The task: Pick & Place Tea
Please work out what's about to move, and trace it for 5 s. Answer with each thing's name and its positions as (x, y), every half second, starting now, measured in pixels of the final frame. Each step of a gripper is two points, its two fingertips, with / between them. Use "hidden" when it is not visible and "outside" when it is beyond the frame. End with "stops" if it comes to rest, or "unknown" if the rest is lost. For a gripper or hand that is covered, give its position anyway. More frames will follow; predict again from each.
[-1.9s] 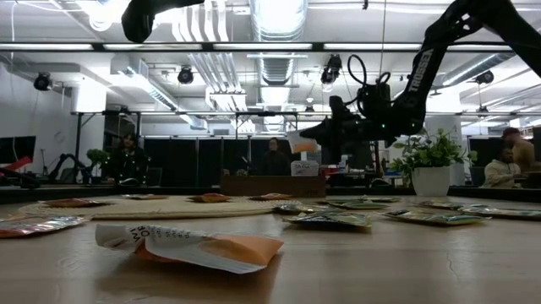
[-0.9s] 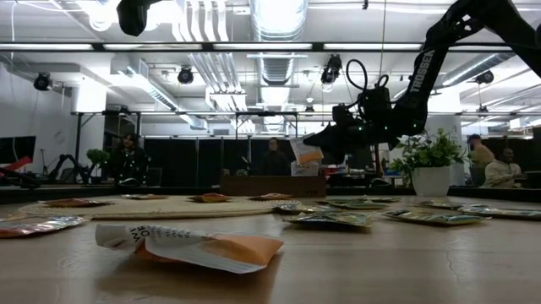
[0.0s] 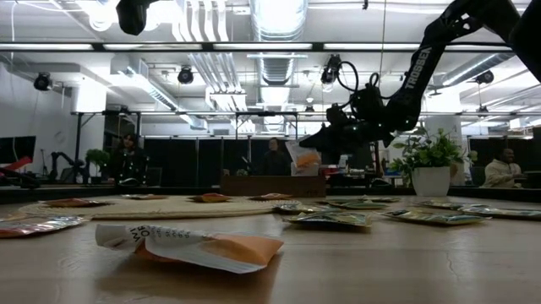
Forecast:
white and orange tea packet: (303, 155) (303, 154) (303, 162) (304, 166) (305, 166) (305, 169) hidden hidden hidden hidden hidden
robot's right gripper: (298, 145)/(298, 145) (298, 146)/(298, 146) (297, 147)/(298, 150) (297, 141)/(299, 148) (305, 138)/(305, 144) (295, 159)/(297, 163) (292, 172)/(295, 175) (290, 155)/(291, 158) (295, 106)/(296, 110) (294, 69)/(295, 73) (300, 17)/(301, 21)

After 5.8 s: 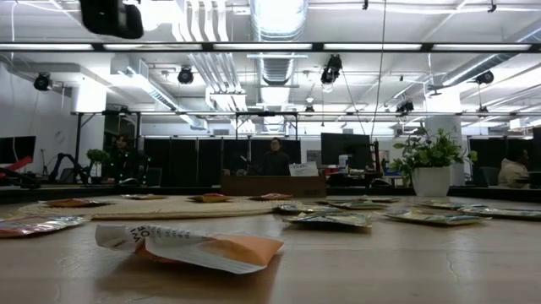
white and orange tea packet: (193, 247) (193, 247) (193, 247) (193, 247) (193, 247) (196, 249) (195, 220) (193, 172) (214, 143) (235, 114) (254, 93)
robot's left gripper: outside outside (85, 4)/outside (78, 100)/(123, 66) (66, 155)/(116, 122) (63, 217)/(123, 179) (94, 217)/(97, 215) (117, 140)/(117, 140) (227, 73)/(227, 73) (237, 81)/(237, 81) (234, 92)/(234, 92)

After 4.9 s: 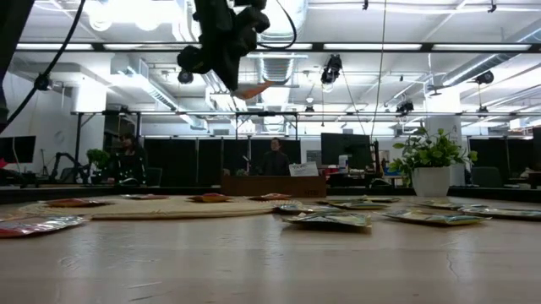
white and orange tea packet: (252, 90) (265, 105) (277, 121) (290, 140) (303, 158) (307, 167) stops
robot's left gripper: (235, 89)/(235, 89) (254, 104)/(254, 104) (270, 122)/(270, 122) (298, 117)/(298, 117) (297, 148)/(297, 148) (298, 157)/(298, 157) (300, 157)/(300, 157) (301, 156)/(301, 156) (302, 157)/(302, 158) (296, 148)/(300, 155) (301, 146)/(306, 151)

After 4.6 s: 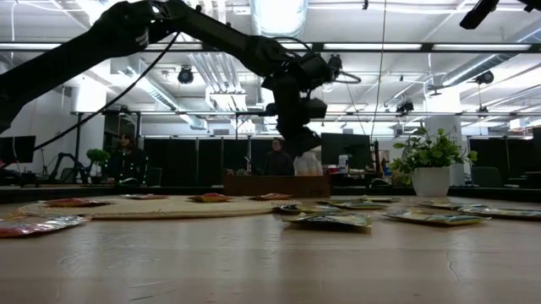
robot's left gripper: (298, 144)/(302, 150) (302, 146)/(307, 151) (317, 103)/(322, 100) (294, 70)/(299, 64) (251, 45)/(254, 33) (220, 29)/(223, 14) (190, 21)/(189, 5) (163, 17)/outside (157, 39)/(153, 23) (127, 7)/outside (120, 67)/(107, 50)

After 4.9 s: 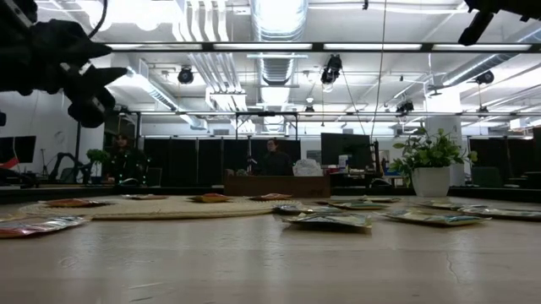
robot's left gripper: (119, 66)/(106, 48) (117, 64)/(101, 50) (107, 62)/(88, 48) (107, 61)/(88, 46) stops
robot's right gripper: outside outside outside outside outside (434, 22)/(434, 22) (419, 50)/(419, 50) (434, 72)/(433, 73) (464, 105)/(432, 130) (482, 164)/(441, 185) (506, 205)/(464, 220)

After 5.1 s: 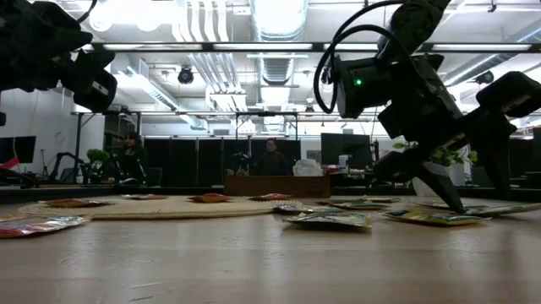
green foil tea packet: (508, 209) (494, 211) (481, 212) (476, 210) (467, 205) (460, 195) (432, 209) stops
robot's right gripper: (503, 205)/(462, 220) (460, 171)/(421, 184) (477, 217)/(436, 224) (452, 226)/(439, 227) (437, 220)/(437, 220) (422, 170)/(422, 170) (389, 126)/(389, 126) (374, 117)/(374, 117) (432, 153)/(408, 165) (467, 213)/(433, 219) (464, 233)/(448, 234)

